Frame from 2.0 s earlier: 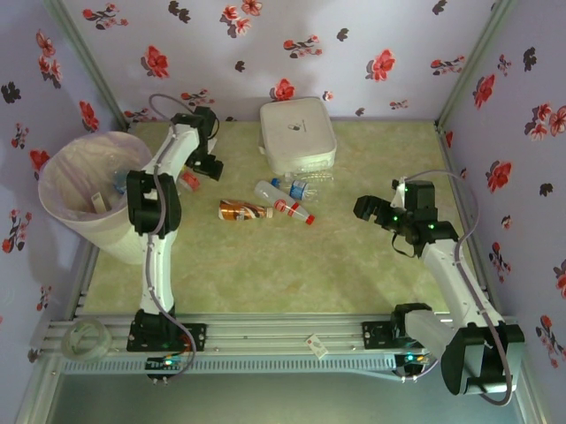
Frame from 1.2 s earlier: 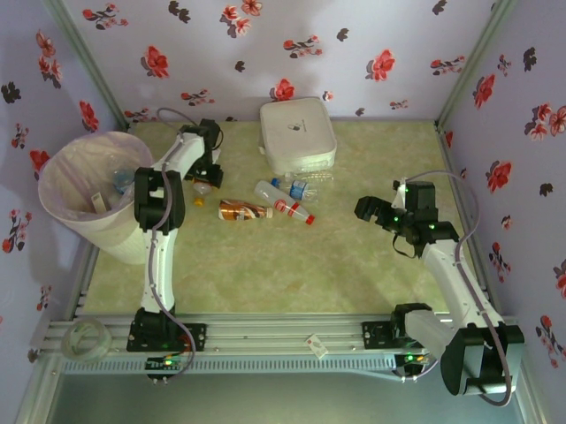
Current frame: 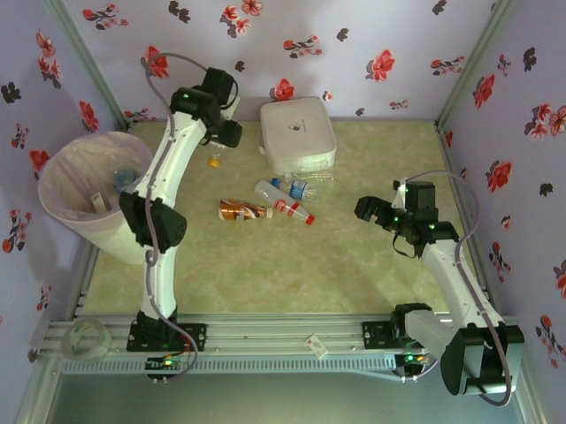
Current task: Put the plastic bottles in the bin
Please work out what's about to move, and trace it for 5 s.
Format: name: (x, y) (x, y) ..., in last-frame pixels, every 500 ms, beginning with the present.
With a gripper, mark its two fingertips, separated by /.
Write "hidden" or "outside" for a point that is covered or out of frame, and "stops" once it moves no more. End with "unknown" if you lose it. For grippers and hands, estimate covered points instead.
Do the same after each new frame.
clear bottle with yellow cap and red label: (220, 139) (173, 145) (126, 152) (123, 161) (120, 170) (119, 177) stops
robot's left gripper: (214, 134)/(231, 140) (183, 120)/(203, 125) (108, 141)/(132, 139) (90, 170)/(111, 164) (105, 180)/(125, 175) (114, 183)/(133, 179) (109, 186)/(140, 178) (93, 171)/(130, 161) (96, 154)/(136, 145) (130, 121)/(175, 125) (217, 138)/(247, 156)

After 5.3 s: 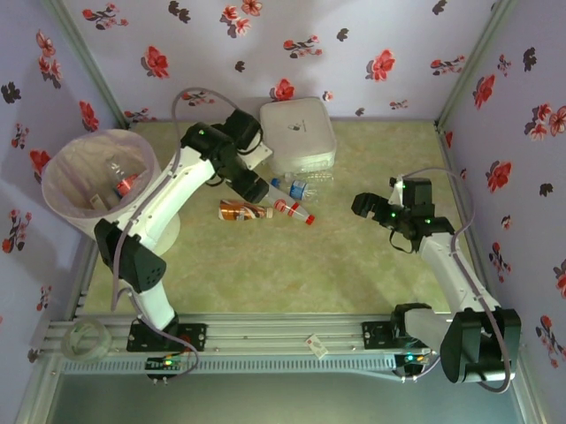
brown coffee bottle: (244, 210) (244, 210) (244, 210) (244, 213) (243, 217) (244, 213) (244, 204) (245, 186) (203, 168) (158, 148) (98, 151)
robot's left gripper: (236, 176)/(257, 194) (238, 195)/(256, 214) (241, 194)/(255, 213) (244, 202)/(256, 217) (245, 212)/(254, 223) (248, 213)/(255, 223) (249, 195)/(257, 206) (250, 180)/(258, 191) (208, 157)/(220, 168) (151, 136)/(168, 138) (85, 143)/(103, 137)

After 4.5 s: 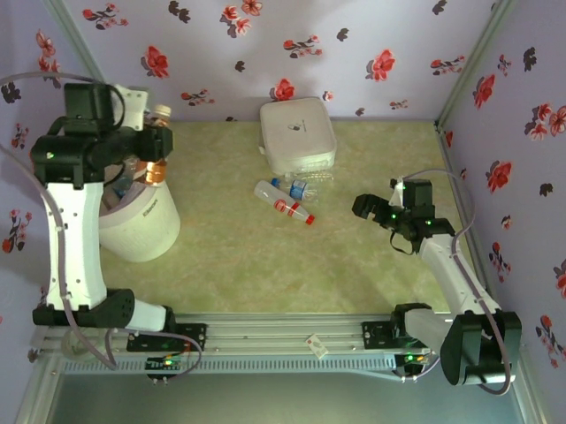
brown coffee bottle: (158, 148) (98, 151) (104, 173) (109, 182) (112, 187) (112, 189) (113, 193) stops
robot's left gripper: (150, 136)/(167, 138) (85, 143)/(103, 138) (95, 167)/(111, 161) (107, 181)/(122, 176) (113, 187)/(127, 182) (109, 190)/(134, 182) (94, 179)/(130, 167) (86, 157)/(126, 147) (100, 133)/(145, 129) (152, 120)/(195, 126) (213, 142)/(248, 145)
robot's right gripper: (358, 205)/(383, 216) (358, 204)/(383, 214) (357, 204)/(382, 214) (357, 206)/(381, 216) (356, 206)/(381, 216) (356, 206)/(381, 216) (356, 206)/(381, 217) (356, 206)/(380, 217) (355, 206)/(379, 217) (347, 204)/(371, 213) (301, 216)/(324, 206)

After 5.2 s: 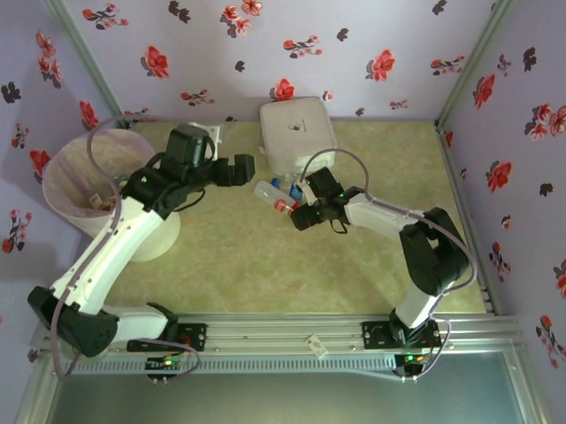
clear bottle with red cap: (283, 201) (283, 200) (284, 199) (285, 186) (282, 167) (273, 170) (272, 168) (238, 142) (183, 139) (128, 163) (98, 178)
clear unlabelled bottle: (310, 178) (320, 175) (331, 171) (338, 169) stops
robot's left gripper: (215, 162)/(249, 162) (207, 168)/(238, 162) (210, 169)/(241, 162) (219, 163)/(248, 155) (251, 168)/(273, 156) (263, 167)/(279, 156) (268, 159)/(276, 154) (257, 138)/(267, 133) (89, 106)/(101, 97) (54, 149)/(64, 139) (97, 175)/(109, 167)
robot's right gripper: (299, 218)/(319, 207) (289, 215)/(309, 203) (289, 216)/(299, 210) (294, 211)/(303, 206) (286, 194)/(295, 191) (276, 198)/(284, 194) (273, 199)/(287, 192) (295, 189)/(319, 179) (307, 199)/(331, 192) (309, 203)/(333, 196) (310, 204)/(335, 197)

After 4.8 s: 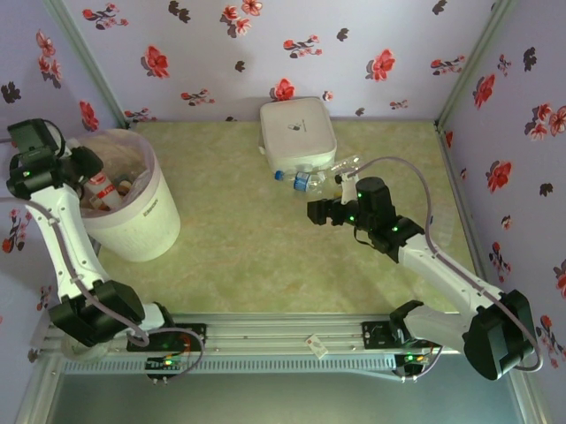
clear bottle with red cap: (96, 178) (102, 178) (108, 178) (114, 178) hidden hidden (114, 178) stops
water bottle with blue cap: (300, 181) (300, 181) (300, 181) (300, 181) (300, 181) (300, 181) (300, 181) (299, 182) (299, 182) (299, 181) (292, 173)
robot's left gripper: (81, 171)/(91, 162) (112, 182)/(127, 174) (107, 187)/(136, 173) (87, 169)/(123, 153) (136, 143)/(172, 136) (224, 175)/(255, 174) (234, 179)/(263, 174) (234, 179)/(263, 172) (233, 181)/(261, 173) (236, 178)/(261, 167) (256, 174)/(278, 161)
robot's right gripper: (310, 204)/(335, 197) (310, 203)/(335, 197) (310, 203)/(334, 196) (313, 205)/(339, 199) (319, 192)/(345, 186) (309, 186)/(332, 175) (304, 184)/(323, 170) (302, 195)/(319, 182) (304, 195)/(316, 184) (304, 193)/(319, 184) (291, 190)/(307, 185)

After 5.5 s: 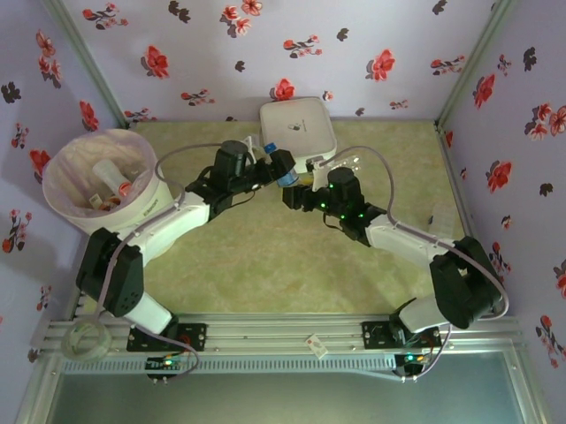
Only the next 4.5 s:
water bottle with blue cap: (284, 171) (283, 173) (245, 158) (181, 133) (113, 137) (96, 162) (110, 174) (120, 176) (127, 178) (128, 178)
robot's left gripper: (273, 172)/(292, 159) (278, 170)/(291, 161) (276, 166)/(289, 158) (206, 125)/(218, 116) (85, 129)/(96, 114) (83, 159)/(94, 144) (112, 174)/(126, 163) (124, 180)/(137, 170) (110, 181)/(135, 162) (87, 160)/(123, 141)
robot's right gripper: (284, 189)/(298, 184) (282, 190)/(296, 185) (283, 191)/(306, 182) (310, 194)/(334, 189) (310, 198)/(335, 192) (311, 200)/(335, 194) (310, 202)/(335, 197) (310, 202)/(335, 196) (312, 201)/(337, 196) (334, 191)/(360, 194)

